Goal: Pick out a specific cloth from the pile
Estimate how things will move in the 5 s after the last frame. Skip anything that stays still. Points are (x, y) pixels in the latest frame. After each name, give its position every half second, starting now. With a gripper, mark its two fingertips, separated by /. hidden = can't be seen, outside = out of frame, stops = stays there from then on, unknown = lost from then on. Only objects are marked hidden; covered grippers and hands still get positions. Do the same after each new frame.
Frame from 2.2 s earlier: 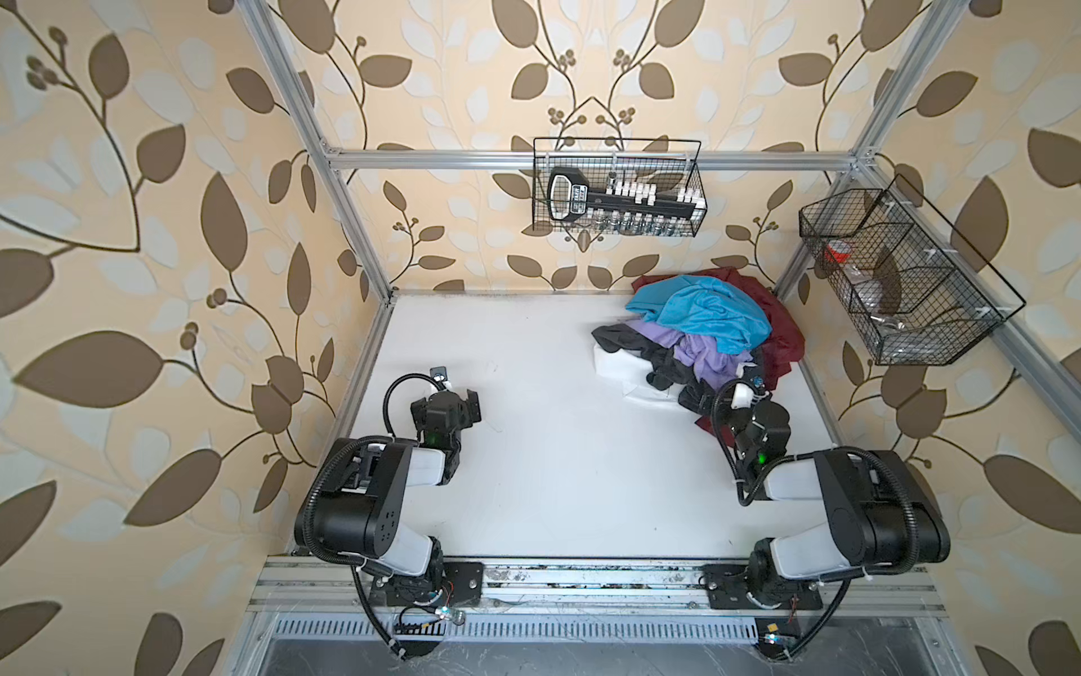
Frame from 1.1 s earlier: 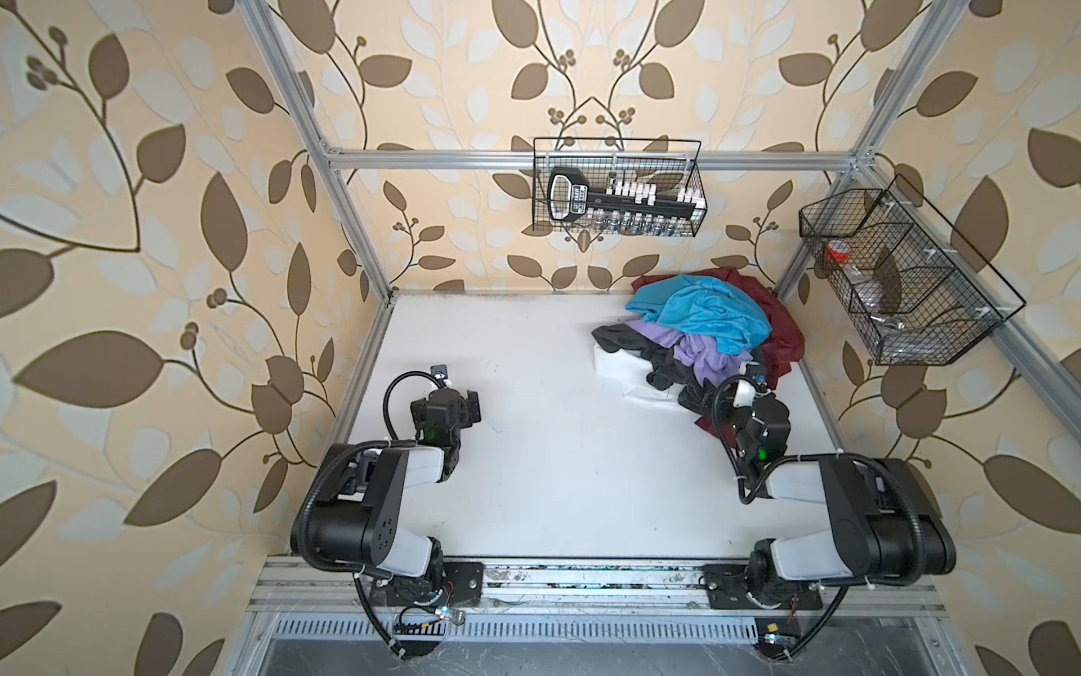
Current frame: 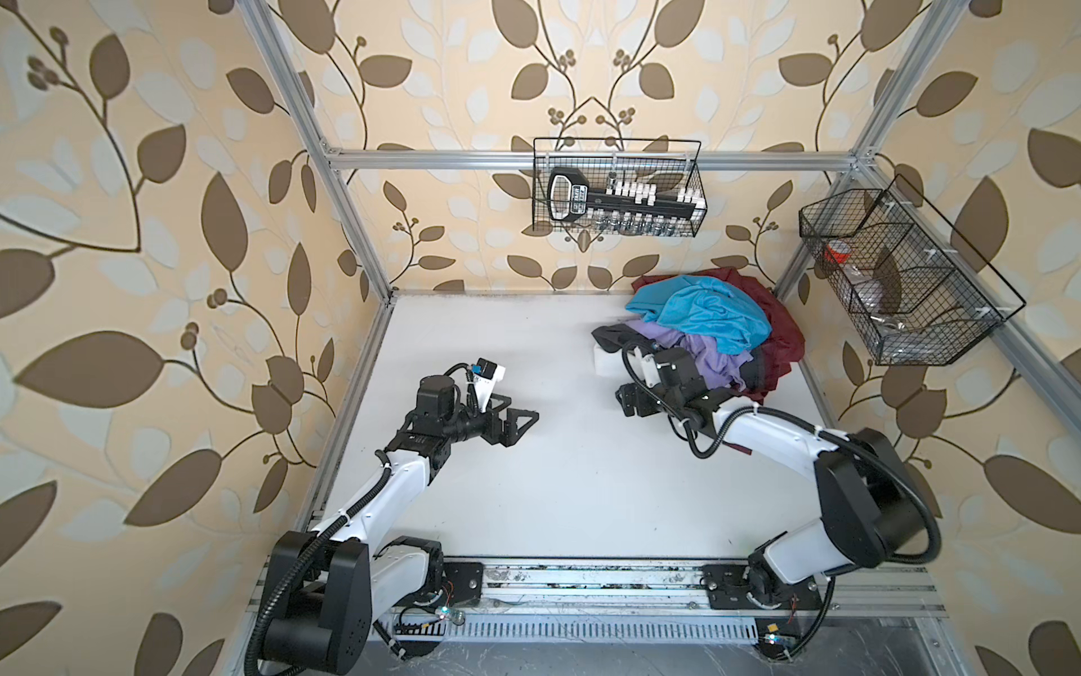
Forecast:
white cloth: (649, 367) (649, 367) (649, 367) (649, 367) (649, 367) (652, 367) (661, 359) (673, 349) (675, 326) (669, 299) (637, 278)
dark grey cloth: (672, 365) (672, 365) (672, 365) (672, 365) (672, 365) (675, 366) (680, 357) (689, 345) (706, 349) (719, 358) (707, 368)
turquoise cloth: (703, 311) (703, 311) (703, 311) (703, 311) (703, 311) (704, 311) (712, 307) (726, 301) (740, 301) (748, 303) (748, 308)
lavender cloth: (698, 350) (698, 350) (698, 350) (698, 350) (698, 350) (699, 350) (706, 343) (718, 334) (737, 336) (752, 343) (744, 349)
right gripper: (616, 392)/(638, 375) (601, 382)/(625, 368) (595, 372)/(620, 362) (601, 362)/(628, 356) (613, 358)/(639, 354) (626, 357)/(640, 354) (641, 341)/(648, 339) (656, 317)/(663, 316) (670, 271)/(676, 268) (682, 223)/(689, 218) (669, 161)/(675, 155)

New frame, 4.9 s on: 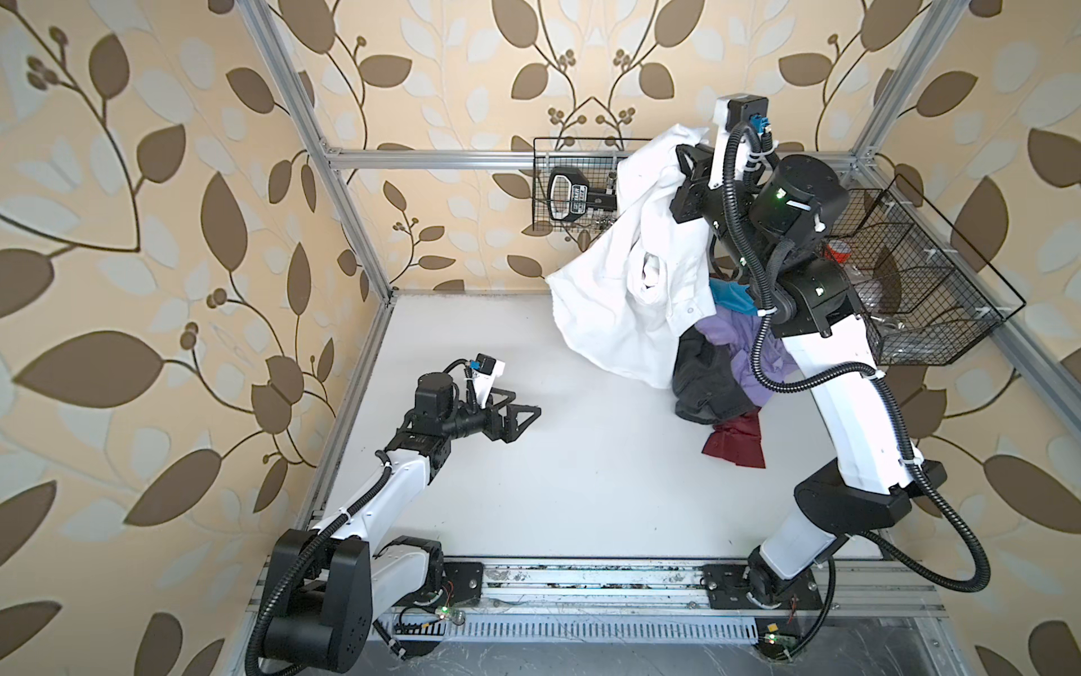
white cloth: (642, 270) (603, 327) (588, 401) (590, 410) (580, 409) (570, 402) (539, 368) (467, 315) (473, 379) (476, 379) (482, 382)
dark grey cloth: (709, 367) (694, 374) (679, 368) stops
left gripper: (515, 394)/(542, 409) (514, 394)/(541, 410) (512, 392)/(539, 409) (512, 392)/(539, 411) (512, 392)/(539, 411) (511, 390)/(540, 410) (509, 387)/(540, 409) (505, 387)/(539, 409) (505, 387)/(539, 409) (501, 387)/(536, 407) (484, 389)/(524, 400)
right gripper: (676, 155)/(682, 149) (622, 200)/(627, 195) (562, 330)/(568, 324) (573, 395)/(578, 383) (558, 416)/(563, 405) (550, 396)/(555, 390) (530, 350)/(535, 345) (488, 313)/(491, 307) (486, 375)/(487, 364) (513, 368)/(514, 352) (631, 349)/(649, 334)

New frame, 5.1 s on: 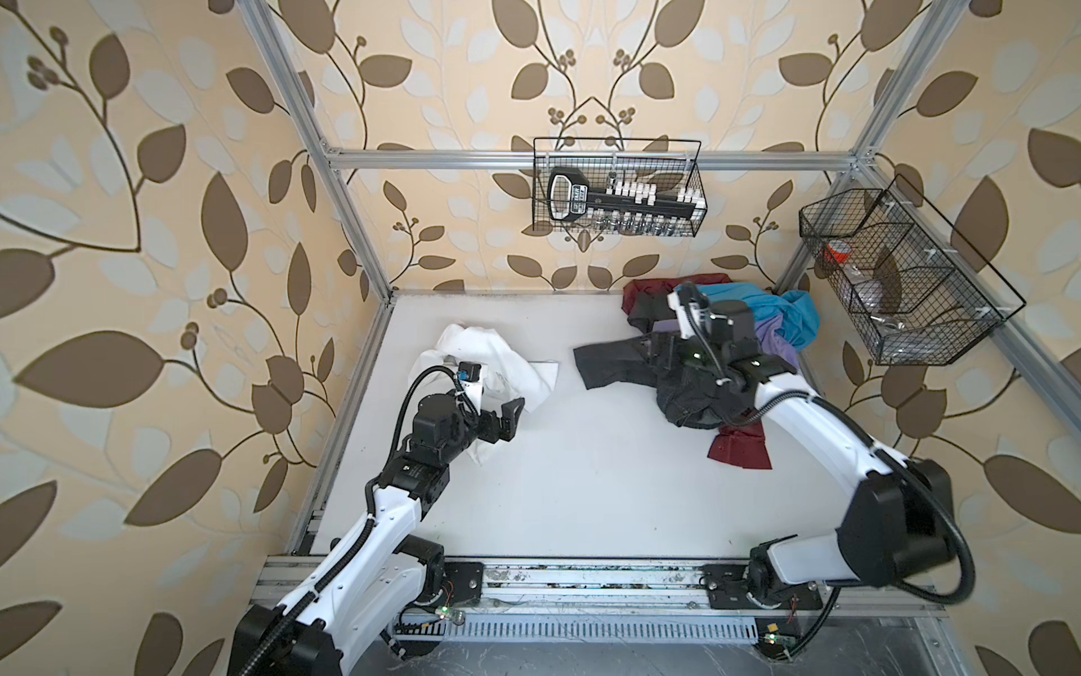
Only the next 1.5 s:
left gripper: (481, 389)/(522, 399) (459, 391)/(500, 396) (441, 394)/(480, 396) (434, 389)/(473, 389)
right gripper: (647, 346)/(667, 331) (677, 368)/(706, 359) (697, 391)/(731, 387) (706, 402)/(743, 401)

